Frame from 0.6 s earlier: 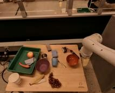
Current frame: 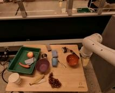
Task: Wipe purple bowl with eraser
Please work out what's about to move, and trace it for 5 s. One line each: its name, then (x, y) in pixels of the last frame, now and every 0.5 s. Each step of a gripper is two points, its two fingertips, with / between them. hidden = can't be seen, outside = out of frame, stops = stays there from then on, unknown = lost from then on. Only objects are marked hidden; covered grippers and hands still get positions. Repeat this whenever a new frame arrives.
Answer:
robot's right gripper: (84, 65)/(79, 53) (84, 65)/(79, 53) (84, 65)/(79, 53) (79, 62)/(73, 51) (76, 60)/(70, 49) (73, 57)/(67, 46) (70, 56)/(65, 46) (69, 55)/(63, 45) (68, 55)/(63, 45) stops

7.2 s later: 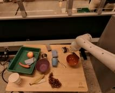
robot's right gripper: (70, 51)/(69, 49) (73, 54)/(69, 47) (67, 51)/(60, 42) (61, 45)/(51, 40) (58, 43)/(49, 42) (56, 45)/(47, 44) (55, 47)/(46, 47) (55, 48)/(45, 48) (55, 48)/(45, 48) (54, 48)/(48, 48) (51, 47)/(50, 47)

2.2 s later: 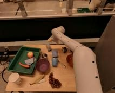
grey rectangular eraser: (49, 48) (49, 47) (49, 47) (49, 47) (49, 46) (49, 46) (50, 46) (50, 45) (50, 45) stops
robot's right gripper: (57, 43)/(47, 42) (55, 46)/(46, 45) (55, 47)/(46, 47) (55, 48)/(45, 48) (54, 48)/(45, 48) (52, 48)/(49, 48) (51, 46)/(50, 46) (50, 45)/(50, 45) (50, 45)/(49, 45) (51, 44)/(50, 44) (52, 44)/(51, 44)

